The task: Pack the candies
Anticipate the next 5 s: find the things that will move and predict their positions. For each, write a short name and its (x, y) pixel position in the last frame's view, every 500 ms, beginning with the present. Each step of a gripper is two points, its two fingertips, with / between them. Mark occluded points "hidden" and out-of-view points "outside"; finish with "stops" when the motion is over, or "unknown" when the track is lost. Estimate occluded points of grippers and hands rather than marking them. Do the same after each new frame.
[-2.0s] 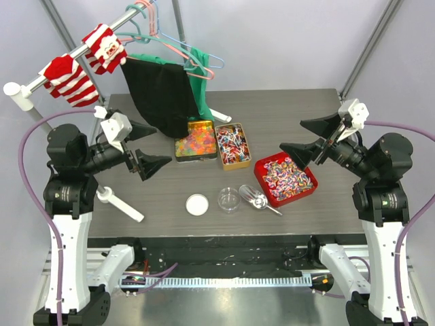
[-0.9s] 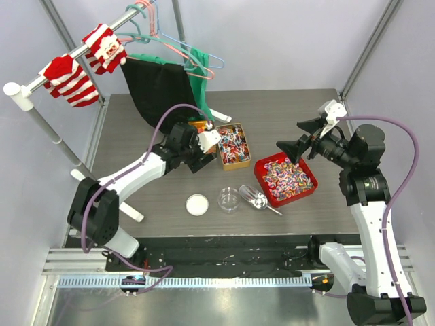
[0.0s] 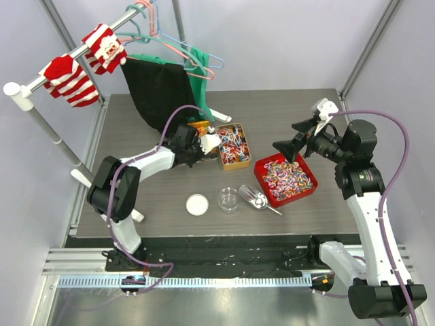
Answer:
square tin of gummy candies: (196, 141) (192, 158) (195, 163) stops
green garment on hanger: (186, 81) (186, 83) (186, 83) (186, 83) (186, 83) (186, 83) (184, 86) (182, 91) (182, 95) stops
robot's left gripper: (197, 157)/(198, 160) (195, 171)/(196, 173) (203, 178)/(204, 180) (203, 162)/(207, 170) (196, 149)/(196, 149) (181, 147)/(181, 147) (160, 133)/(160, 133) (169, 132)/(181, 146) (179, 150)/(191, 171) (174, 163)/(187, 185) (174, 164)/(187, 185)
robot's right gripper: (274, 143)/(292, 125) (273, 143)/(291, 126) (273, 144)/(291, 126) (274, 144)/(291, 126) (274, 144)/(291, 126) (274, 144)/(291, 126) (273, 144)/(290, 127) (272, 144)/(288, 128) (259, 182)/(271, 165) (261, 196)/(267, 185) (264, 195)/(264, 194)

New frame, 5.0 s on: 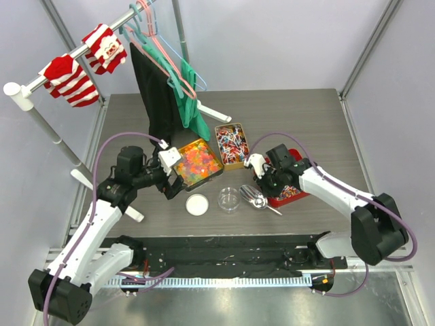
red tray of swirl lollipops: (285, 177) (289, 175) (295, 172) (299, 170) stops
metal scoop: (257, 199) (257, 199) (257, 199) (257, 199) (257, 199) (257, 199) (257, 197) (255, 177) (246, 170) (242, 170) (240, 170)
robot's left gripper: (174, 164)/(187, 185) (173, 164)/(186, 184) (172, 164)/(185, 184) (172, 164)/(185, 184) (172, 164)/(185, 185) (172, 164)/(185, 185) (172, 164)/(185, 185) (176, 159)/(189, 177) (202, 140)/(212, 158) (214, 147)/(223, 161) (218, 151)/(226, 165)
robot's right gripper: (264, 195)/(264, 194) (269, 190)/(269, 190) (276, 183)/(278, 181) (268, 203)/(274, 191) (268, 213)/(274, 200) (267, 210)/(272, 200) (268, 208)/(269, 206) (270, 189)/(270, 188) (267, 167)/(267, 167) (259, 168)/(259, 168) (258, 169)/(259, 168)

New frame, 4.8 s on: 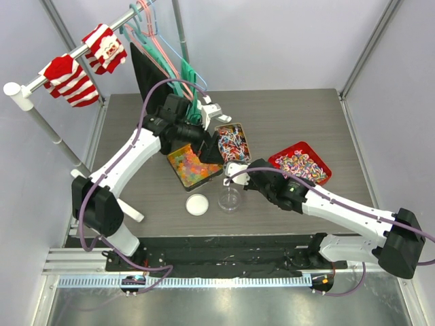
square tin of gummy candies: (195, 164) (195, 164) (195, 164) (195, 164) (195, 164) (195, 164) (195, 164) (195, 164) (195, 164) (193, 166) (189, 170)
metal scoop: (241, 170) (237, 169) (235, 168) (236, 168) (235, 168) (235, 167) (234, 166) (232, 164) (229, 164) (222, 164) (211, 163)
black garment on hanger: (157, 96) (157, 96) (157, 96) (157, 96) (157, 96) (157, 96) (153, 92) (147, 84) (150, 84) (152, 85) (153, 87)
green garment on hanger: (184, 96) (184, 96) (184, 96) (184, 96) (184, 96) (184, 96) (181, 95) (175, 92) (174, 93) (175, 95) (177, 96)
robot's left gripper: (217, 149)/(225, 163) (221, 154)/(228, 164) (226, 162)/(227, 163) (227, 167)/(228, 168) (226, 167)/(227, 167) (226, 167)/(226, 168) (219, 155)/(223, 165) (179, 147)/(195, 156) (168, 161)/(185, 169) (167, 167)/(178, 171) (167, 167)/(172, 169)
robot's right gripper: (260, 170)/(260, 170) (252, 164)/(253, 163) (252, 167)/(252, 166) (251, 174)/(254, 165) (249, 172)/(250, 169) (249, 172)/(250, 170) (249, 170)/(250, 168) (248, 171)/(249, 169) (244, 170)/(245, 168) (243, 171)/(243, 169) (227, 164)/(227, 162)

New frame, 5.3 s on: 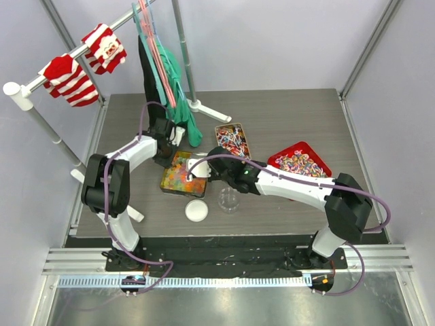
square tin of gummy candies: (186, 174) (183, 175) (180, 178) (179, 175) (177, 175) (176, 175) (175, 174) (175, 173) (174, 172) stops
metal scoop: (204, 163) (199, 164) (191, 167) hidden hidden hidden hidden hidden (166, 175) (171, 172) (182, 172)
white round lid: (196, 211) (196, 214) (195, 222) stops
robot's left gripper: (166, 166)/(169, 167) (165, 167)/(168, 168) (167, 166)/(168, 166) (164, 162)/(165, 162) (165, 158)/(165, 159) (164, 157)/(164, 157) (164, 155)/(165, 156) (162, 155)/(163, 155) (162, 155)/(162, 155) stops
robot's right gripper: (221, 162)/(221, 160) (219, 160)/(219, 158) (214, 162)/(214, 161) (212, 159)/(212, 157) (209, 159)/(208, 157) (207, 166)/(206, 164) (198, 173)/(197, 172) (190, 178)/(190, 176) (188, 182)/(189, 180) (190, 182)/(190, 181) (201, 178)/(201, 176)

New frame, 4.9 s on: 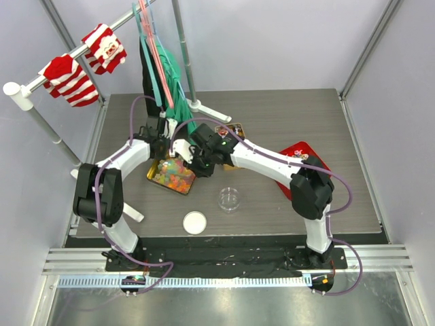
metal scoop: (178, 168) (192, 177) (207, 175) (228, 191) (240, 195) (240, 195) (235, 194) (233, 191) (223, 181) (202, 168) hidden
robot's right gripper: (197, 176)/(198, 174) (210, 183)/(210, 181) (227, 181)/(227, 179) (249, 195)/(249, 193) (262, 197)/(262, 195) (267, 194)/(267, 192) (266, 189)/(266, 187) (266, 186)/(266, 184) (255, 170)/(255, 168) (230, 147)/(229, 146) (213, 151)/(212, 150)

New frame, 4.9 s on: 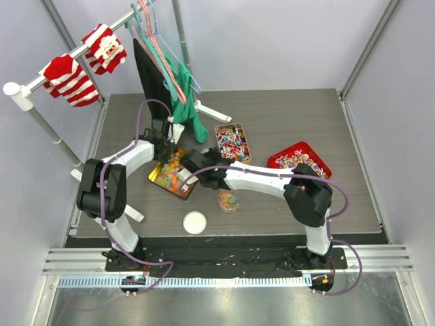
robot's right gripper: (216, 149)/(215, 148) (206, 149)/(205, 148) (209, 155)/(208, 154) (202, 167)/(201, 165) (195, 177)/(194, 176) (187, 182)/(186, 180) (187, 186)/(187, 184) (202, 163)/(202, 161) (209, 154)/(208, 153) (198, 160)/(197, 159) (185, 170)/(185, 169)

